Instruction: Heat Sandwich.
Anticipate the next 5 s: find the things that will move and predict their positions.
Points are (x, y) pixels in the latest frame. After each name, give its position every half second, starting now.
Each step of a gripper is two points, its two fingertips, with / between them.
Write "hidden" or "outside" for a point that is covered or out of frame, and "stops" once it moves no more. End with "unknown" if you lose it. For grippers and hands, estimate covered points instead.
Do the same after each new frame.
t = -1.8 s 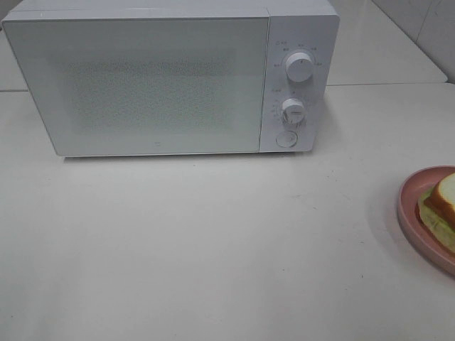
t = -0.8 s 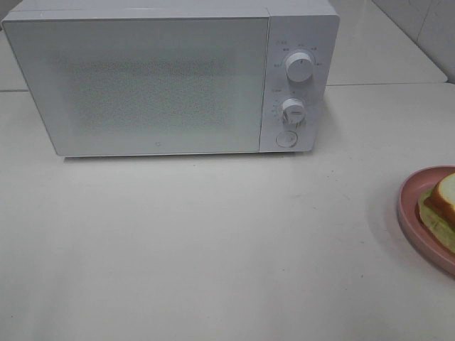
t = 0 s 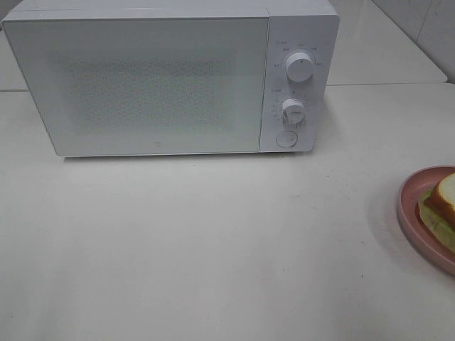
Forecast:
black robot gripper: outside outside (423, 120)/(428, 120) (402, 128)/(407, 128) (350, 155)/(356, 155) (307, 161)/(313, 161) (303, 164)/(307, 165) (311, 161)/(314, 165) (317, 165)/(319, 170) (317, 173)/(319, 177) (314, 175)/(315, 180)

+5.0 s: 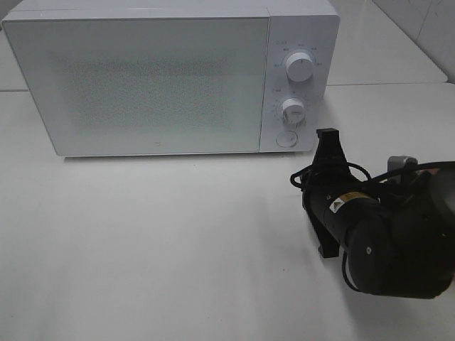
white microwave door: (145, 87) (145, 87) (145, 87) (145, 87) (145, 87) (136, 97) (112, 124) (89, 150) (80, 161) stops
black robot gripper: (314, 175)/(315, 180) (302, 155)/(304, 159) (292, 143)/(293, 147) (287, 140)/(288, 143) (287, 139)/(288, 142) (287, 138)/(288, 141) (287, 137)/(288, 141) (287, 137)/(288, 141) (289, 140)/(291, 143) (293, 151)/(295, 154) (296, 172)/(298, 176)

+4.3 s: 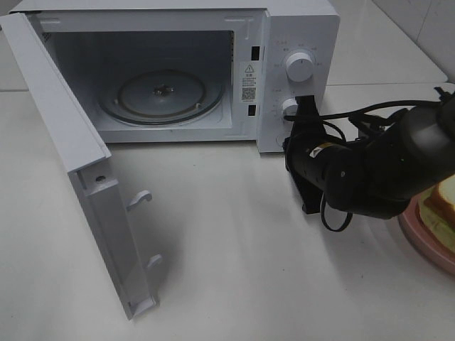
black robot gripper: (292, 142)/(294, 146) (295, 163)/(297, 167) (298, 185)/(300, 189) (312, 208)/(322, 205) (333, 231)/(357, 217) (355, 255)/(391, 229) (365, 260)/(405, 230) (372, 259)/(414, 229) (379, 259)/(423, 228) (395, 254)/(426, 228) (414, 249)/(426, 229)

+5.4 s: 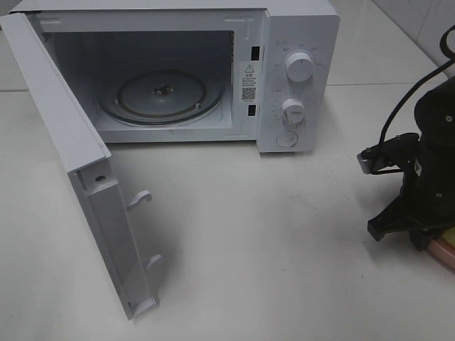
pink plate with sandwich: (444, 217) hidden hidden hidden hidden (429, 209) (406, 208) (376, 200) (334, 194) (297, 190) (284, 190)
black robot gripper: (419, 248)/(428, 230) (439, 240)/(445, 224) (453, 233)/(454, 219) (450, 228)/(451, 217) (432, 232)/(434, 220) (414, 236)/(417, 224) (390, 239)/(393, 225) (367, 231)/(369, 217) (339, 224)/(341, 209) (315, 219)/(317, 205) (307, 218)/(309, 204)

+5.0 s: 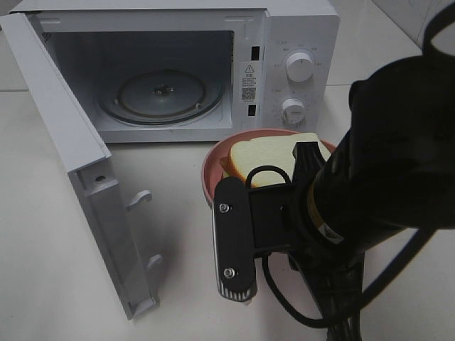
pink plate with sandwich: (284, 190) (278, 163) (259, 155) (253, 155) (241, 144) (224, 135) (200, 129) (179, 122) (166, 115) (155, 109) (149, 101)
black robot gripper: (307, 218)/(309, 204) (304, 189)/(307, 176) (294, 178)/(297, 165) (295, 175)/(299, 162) (286, 164)/(289, 151) (271, 154)/(274, 141) (247, 146)/(251, 134) (225, 136)/(229, 124) (208, 128)/(212, 116) (194, 122)/(197, 111) (183, 114)/(186, 103)

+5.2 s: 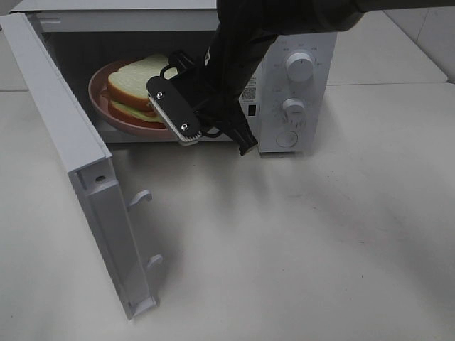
black robot gripper: (180, 109)/(183, 99) (172, 102)/(174, 93) (168, 107)/(170, 97) (167, 113)/(171, 97) (171, 116)/(176, 92) (191, 123)/(195, 97) (217, 135)/(222, 107) (256, 155)/(261, 126) (295, 177)/(306, 145) (334, 199)/(363, 168) (409, 219)/(448, 193)

